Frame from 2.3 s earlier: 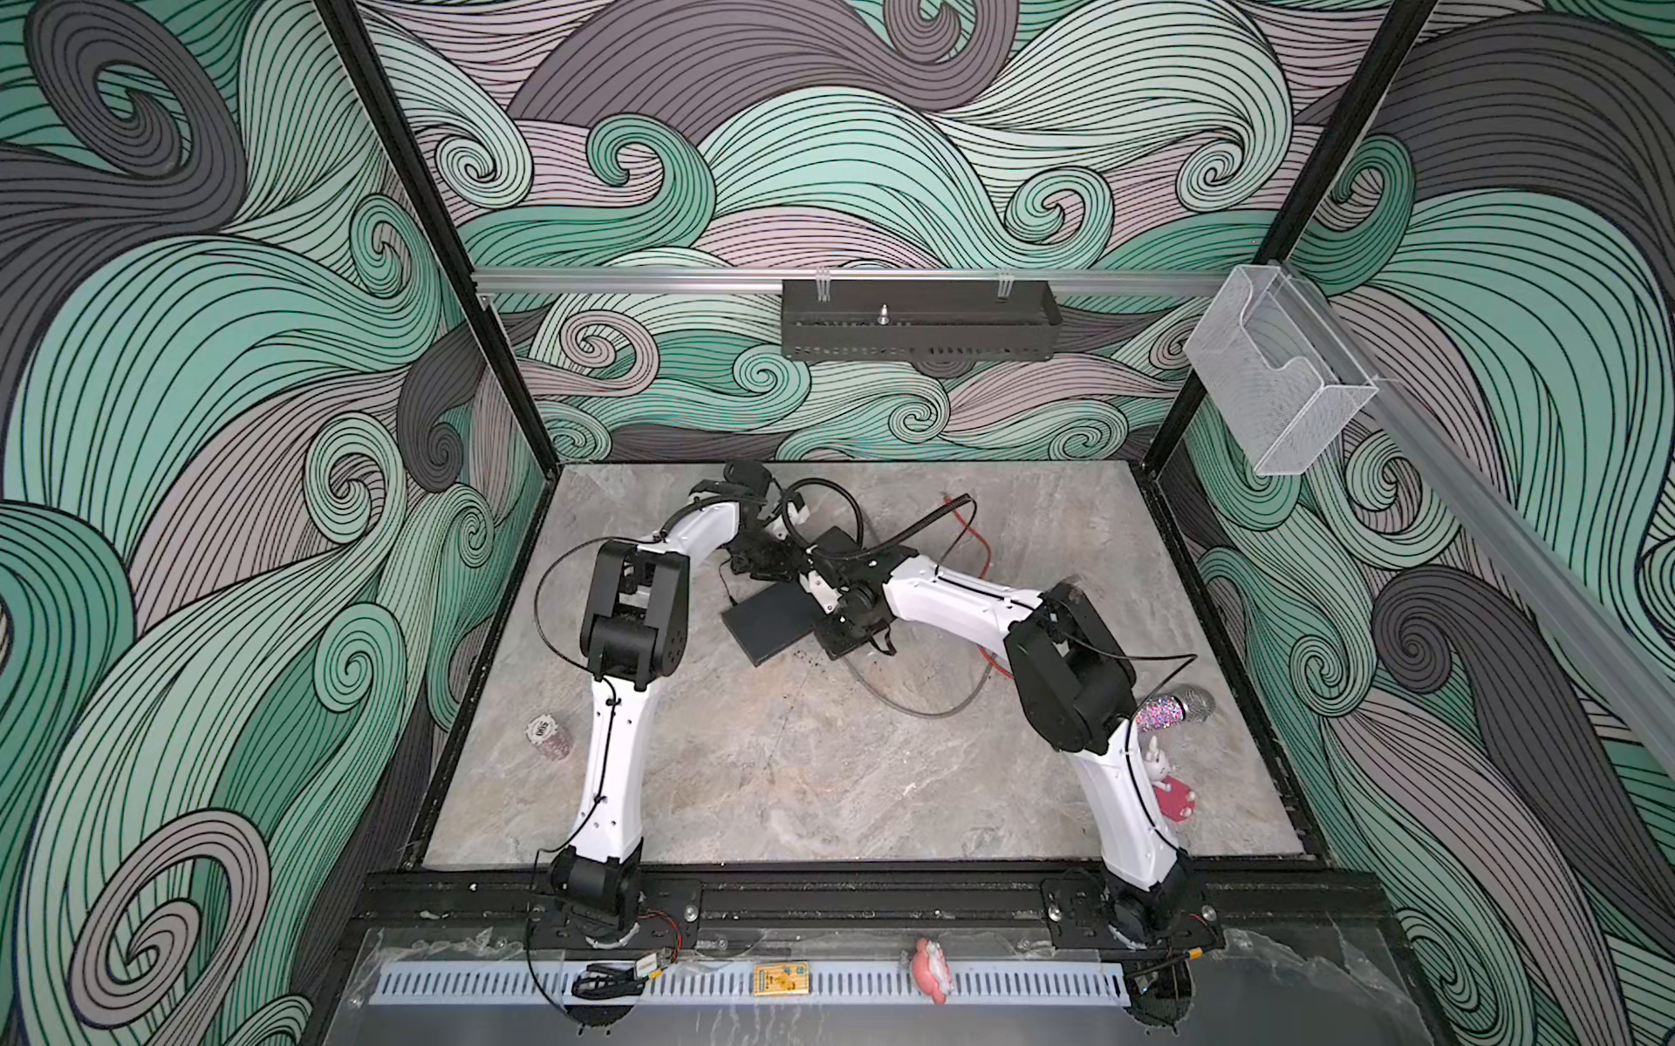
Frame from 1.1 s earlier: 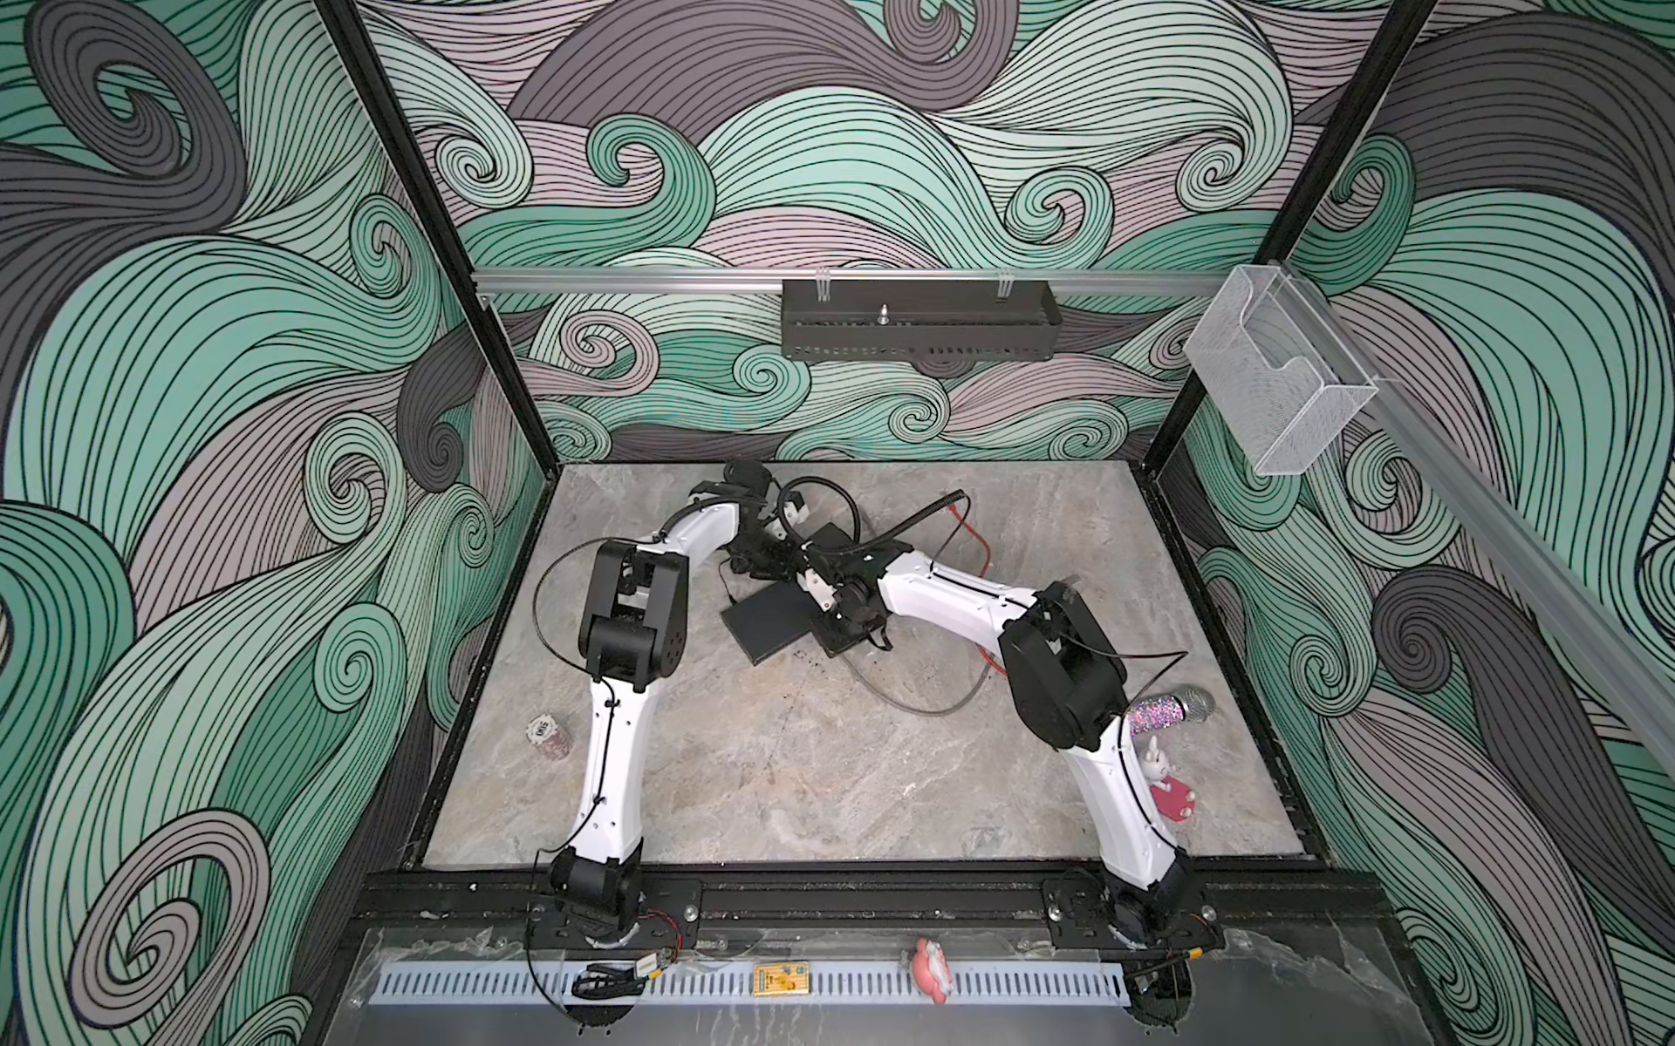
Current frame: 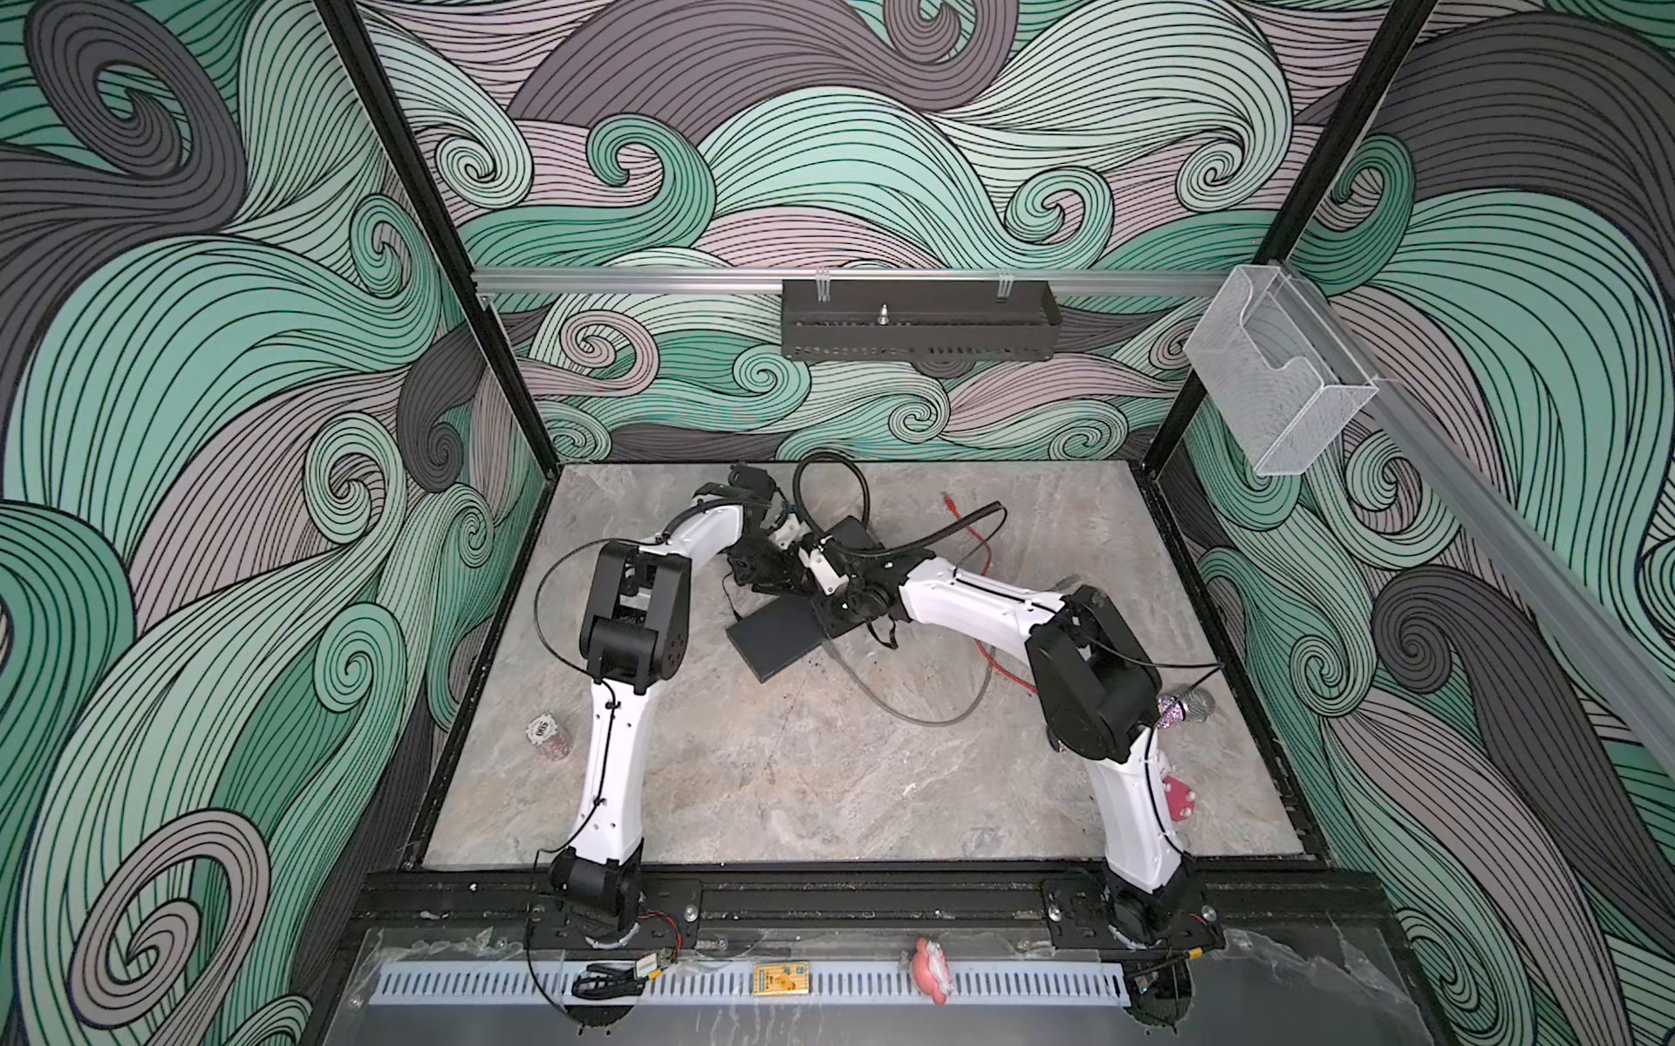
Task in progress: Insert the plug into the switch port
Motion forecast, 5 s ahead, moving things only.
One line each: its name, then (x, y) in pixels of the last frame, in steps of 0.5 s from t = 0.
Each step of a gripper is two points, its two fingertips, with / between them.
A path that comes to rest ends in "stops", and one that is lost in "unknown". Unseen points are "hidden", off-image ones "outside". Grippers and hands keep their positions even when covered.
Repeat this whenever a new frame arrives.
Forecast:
right gripper: (824, 635)/(837, 633) (858, 664)/(874, 669) (847, 681)/(861, 683) (840, 689)/(853, 689) (840, 693)/(853, 690) (840, 692)/(853, 690) (837, 690)/(850, 687) (833, 686)/(846, 683) (829, 682)/(842, 679) stops

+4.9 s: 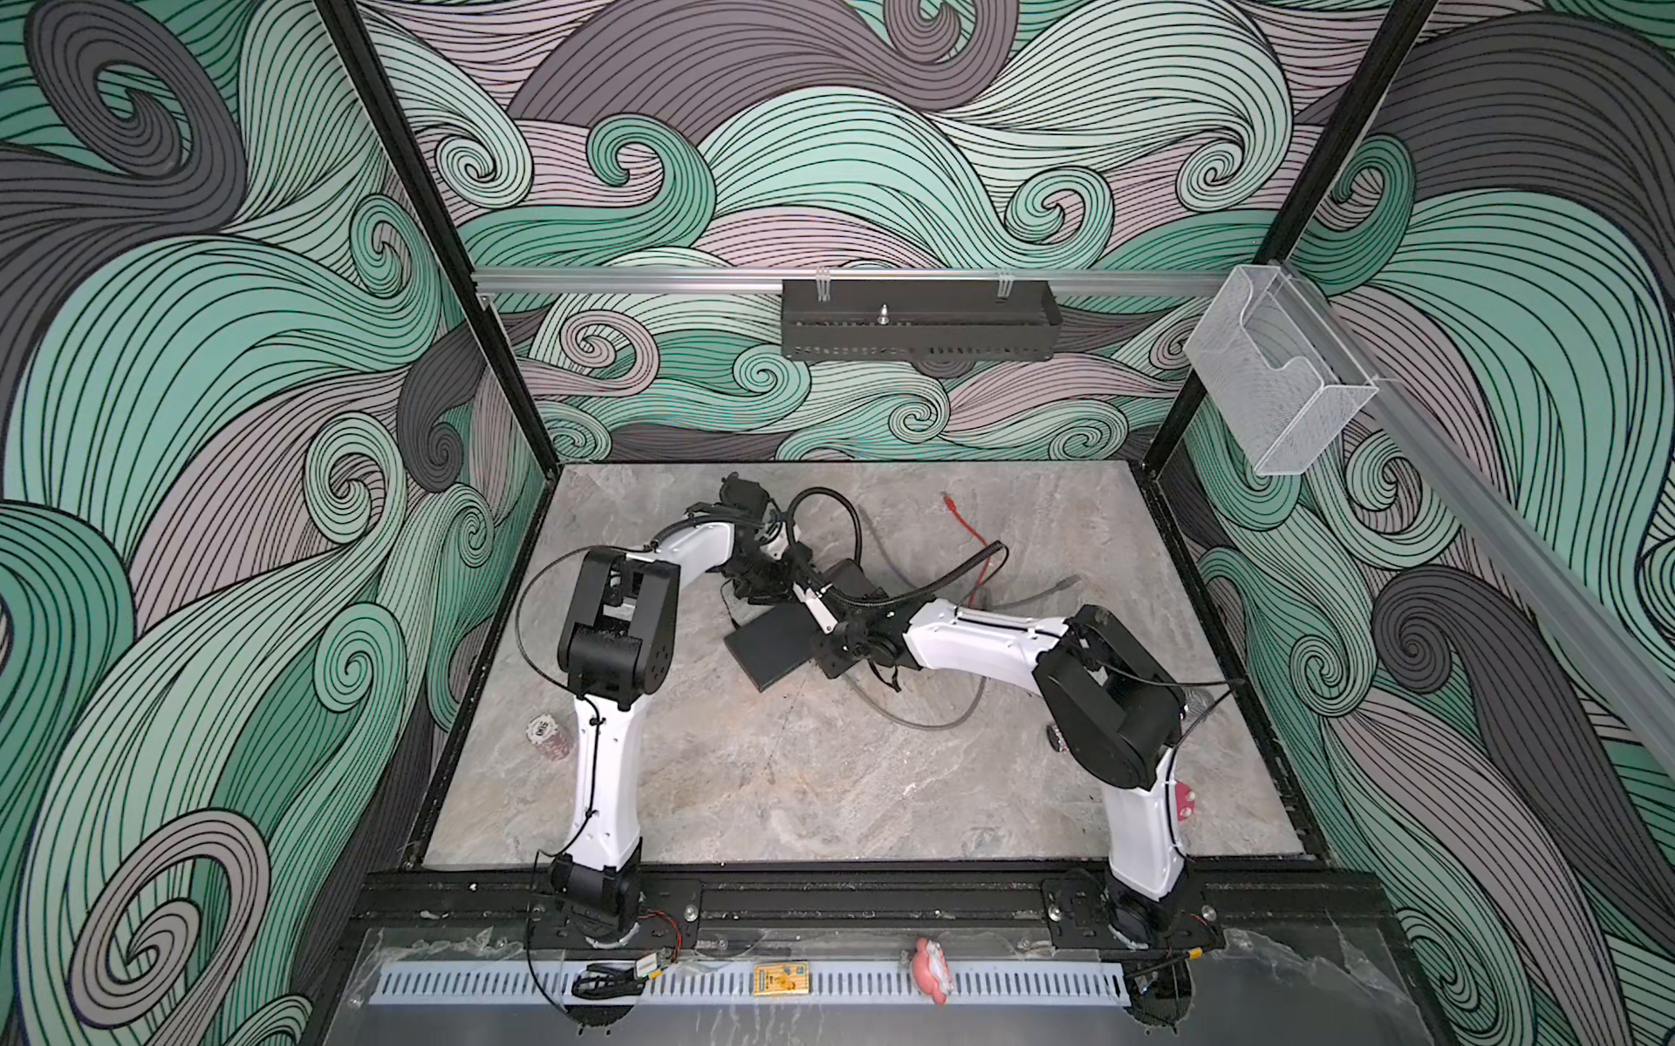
right gripper: (822, 672)/(837, 675) (857, 657)/(872, 664) (922, 624)/(937, 635) (976, 576)/(989, 587) (975, 560)/(986, 570) (969, 560)/(980, 569) (964, 560)/(974, 568) (963, 545)/(973, 554) (958, 568)/(971, 581) stops

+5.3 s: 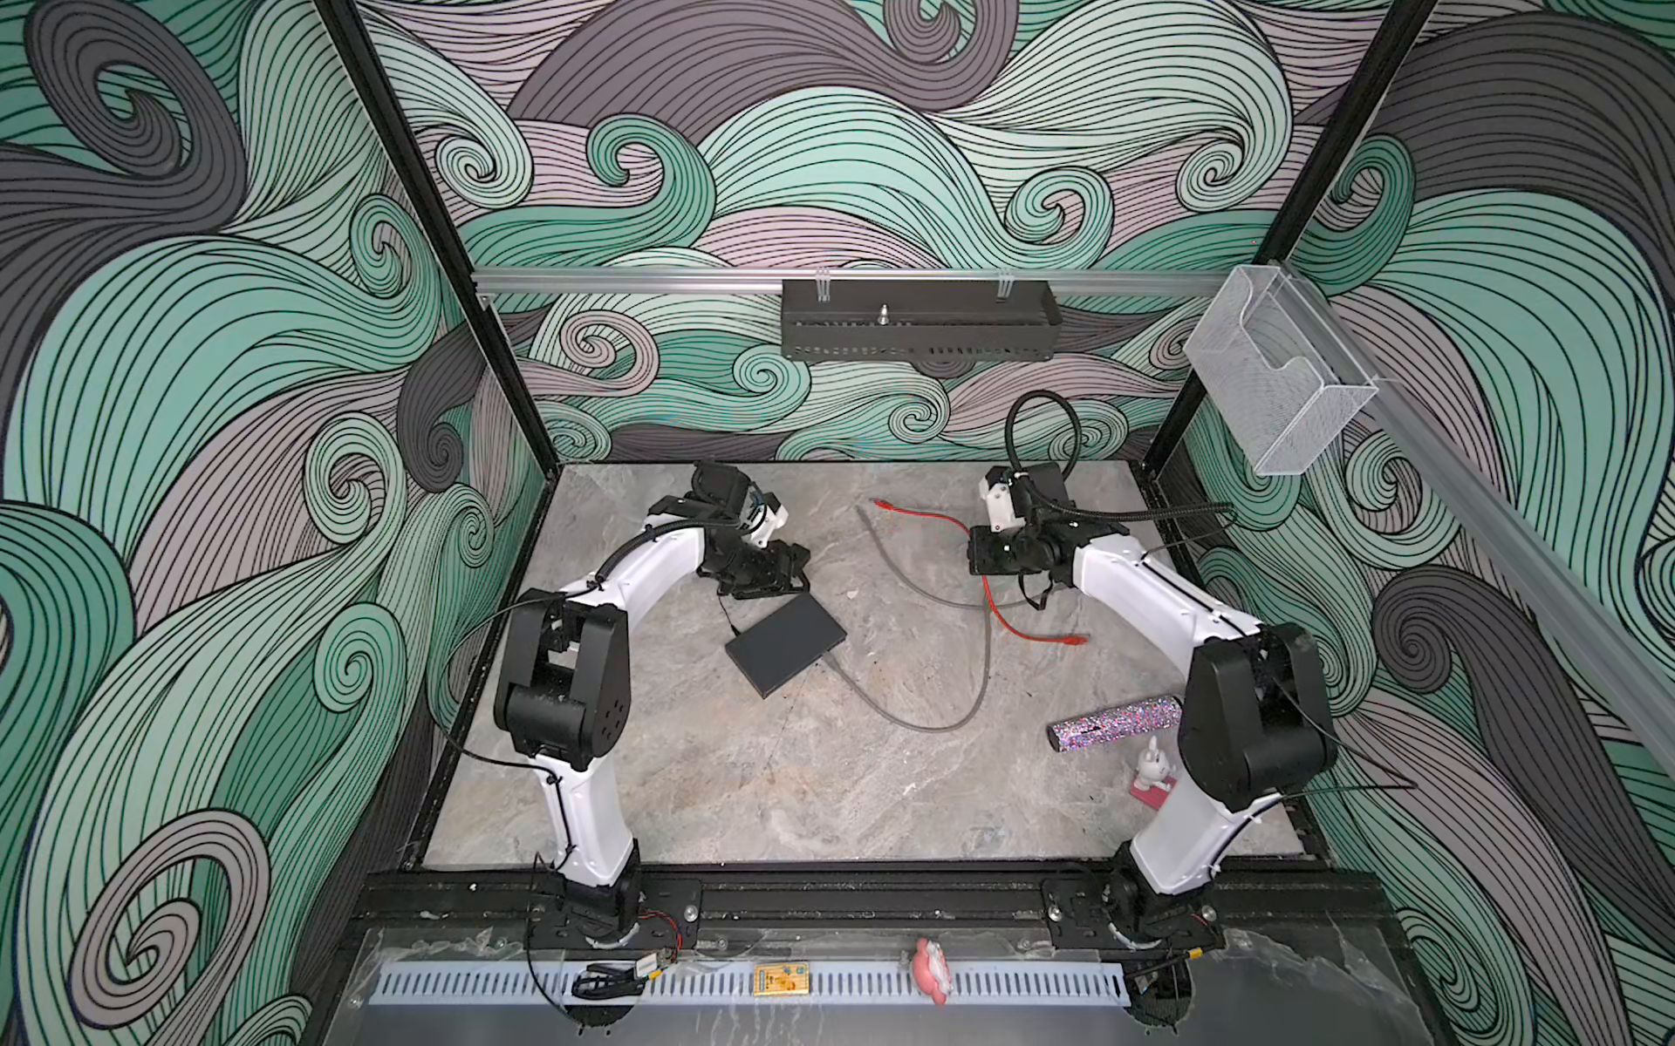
red ethernet cable: (984, 573) (989, 646) (986, 665) stops
right gripper: (971, 567)/(984, 573) (968, 635)/(981, 641) (963, 630)/(976, 639) (930, 620)/(944, 629) (886, 609)/(900, 615) (883, 616)/(896, 619) (874, 615)/(887, 618) (873, 613)/(889, 619) (876, 610)/(894, 618) (891, 613)/(908, 619) (894, 621)/(908, 624)

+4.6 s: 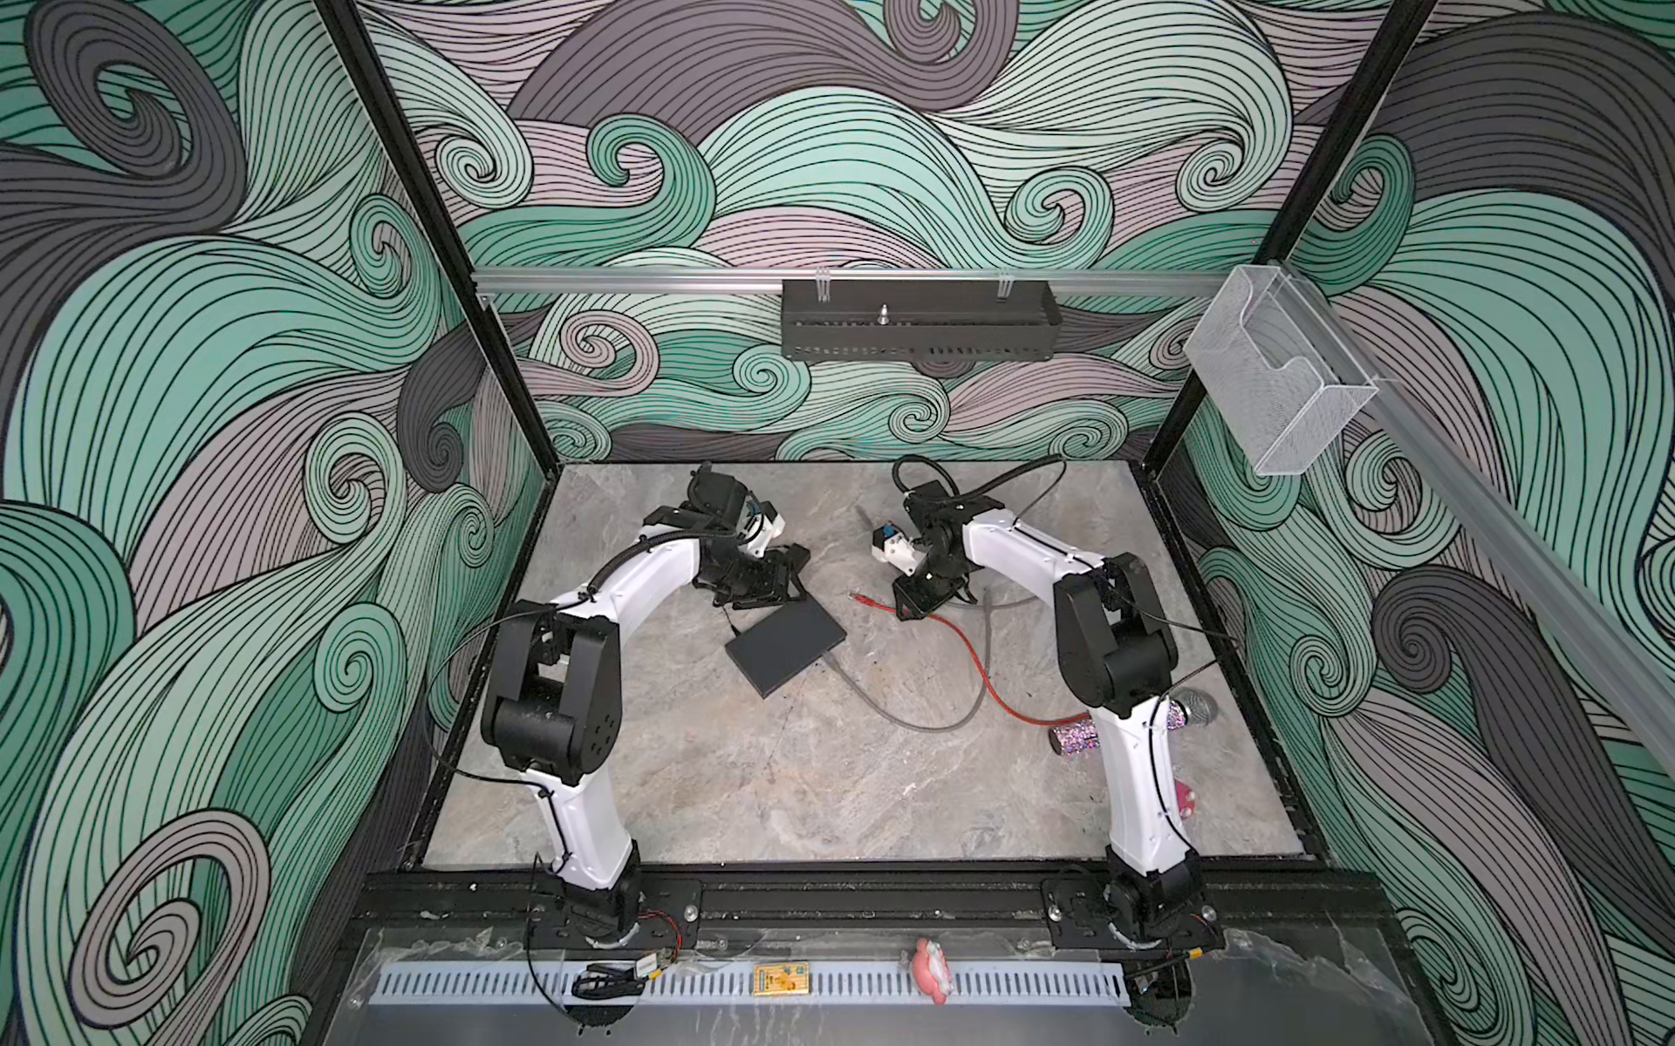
red ethernet cable: (981, 675) (977, 677) (970, 685) (973, 686) (974, 685) (976, 681) (976, 680) (976, 680) (971, 680) (958, 685) (947, 675)
left gripper: (780, 601)/(801, 591) (780, 601)/(801, 591) (780, 601)/(801, 591) (778, 604)/(799, 593) (777, 606)/(798, 596) (777, 607)/(798, 596) (777, 607)/(798, 596) (777, 607)/(798, 596) (777, 607)/(798, 596) (780, 607)/(801, 594) (772, 583)/(785, 557)
right gripper: (895, 615)/(911, 620) (893, 622)/(907, 626) (888, 627)/(902, 630) (889, 623)/(902, 628) (894, 633)/(907, 634) (901, 642)/(914, 640) (909, 628)/(924, 629) (915, 626)/(929, 627) (911, 641)/(924, 641) (911, 628)/(926, 630) (916, 641)/(929, 649)

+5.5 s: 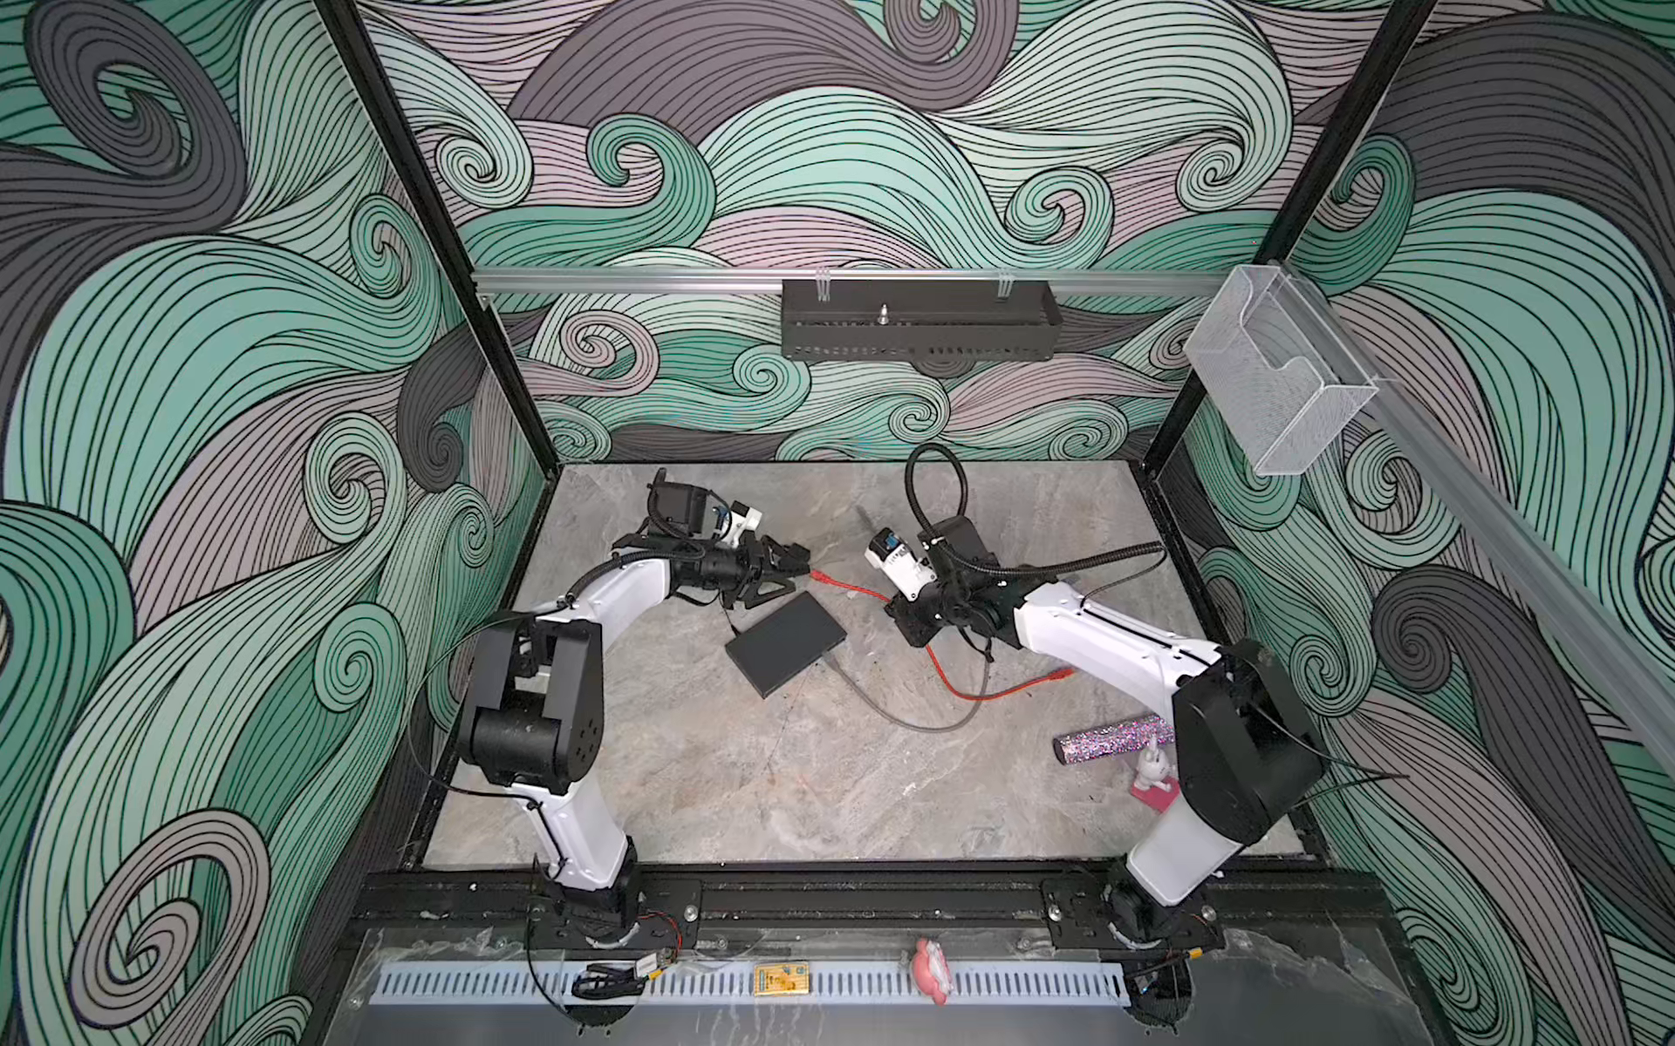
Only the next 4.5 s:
red ethernet cable: (932, 659) (921, 659) (913, 662) (909, 662) (911, 668) (911, 673) (920, 678) (926, 683) (925, 699) (934, 711)
left gripper: (790, 591)/(796, 562) (796, 591)/(801, 567) (793, 596)/(803, 575) (793, 594)/(801, 580) (793, 591)/(798, 583) (793, 593)/(798, 585) (802, 595)/(808, 587) (812, 596)/(817, 588) (817, 593)/(822, 584) (822, 586)/(824, 575)
right gripper: (906, 635)/(919, 643) (898, 643)/(911, 651) (890, 646)/(903, 654) (885, 646)/(901, 654) (870, 630)/(900, 653) (860, 628)/(896, 650) (835, 612)/(873, 633) (823, 603)/(860, 624) (828, 606)/(861, 627) (835, 612)/(869, 635)

